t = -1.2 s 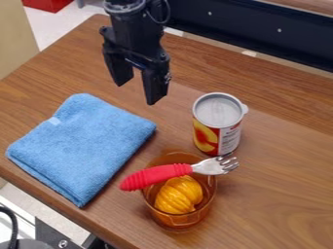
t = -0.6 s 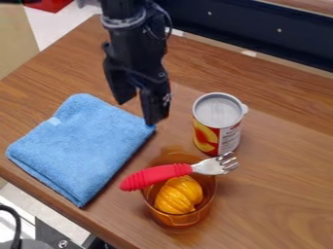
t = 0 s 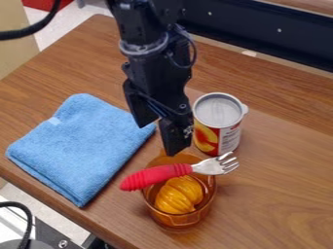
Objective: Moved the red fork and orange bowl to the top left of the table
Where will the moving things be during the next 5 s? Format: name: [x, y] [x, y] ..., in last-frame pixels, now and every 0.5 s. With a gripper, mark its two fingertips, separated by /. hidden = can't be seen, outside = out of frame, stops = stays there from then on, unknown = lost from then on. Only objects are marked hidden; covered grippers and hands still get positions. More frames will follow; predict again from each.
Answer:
red-handled fork: [178, 171] [178, 171] [178, 171] [179, 171] [179, 172] [180, 177] [181, 178] [180, 176] [178, 173] [178, 173] [180, 165]
transparent orange bowl: [179, 191] [179, 191] [179, 191] [179, 191] [179, 191] [179, 191] [179, 191] [178, 188] [174, 183] [174, 183] [176, 178]
yellow toy croissant: [178, 195] [178, 195] [178, 195] [178, 195] [178, 195] [178, 195] [178, 195] [178, 194] [175, 190] [174, 189] [176, 185]
black robot gripper: [145, 125]/[175, 153] [133, 131]/[164, 156] [133, 136]/[163, 159] [133, 139]/[163, 162] [132, 140]/[162, 164] [129, 146]/[159, 168] [129, 150]/[160, 171] [135, 158]/[157, 172] [145, 166]/[152, 171] [145, 165]/[152, 170] [146, 160]/[153, 164]

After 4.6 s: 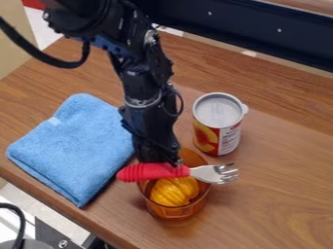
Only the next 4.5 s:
red-handled fork: [177, 173] [180, 163] [185, 132] [174, 72] [158, 44] [143, 39] [139, 47] [139, 56] [140, 61] [141, 61]
transparent orange bowl: [174, 182] [176, 176] [183, 148] [175, 90] [160, 62] [147, 54] [144, 59] [143, 67] [144, 71] [145, 71]
yellow toy croissant: [174, 189] [177, 184] [184, 154] [176, 95] [162, 66] [148, 57] [144, 62] [144, 71] [144, 76] [145, 76]
black robot gripper: [145, 165]/[152, 170] [146, 159]/[154, 163] [151, 130]/[159, 134] [137, 82]/[146, 82] [124, 62]/[131, 61] [113, 62]/[120, 60] [112, 70]/[120, 67] [114, 80]/[121, 76] [114, 83]/[122, 79] [105, 83]/[126, 75]

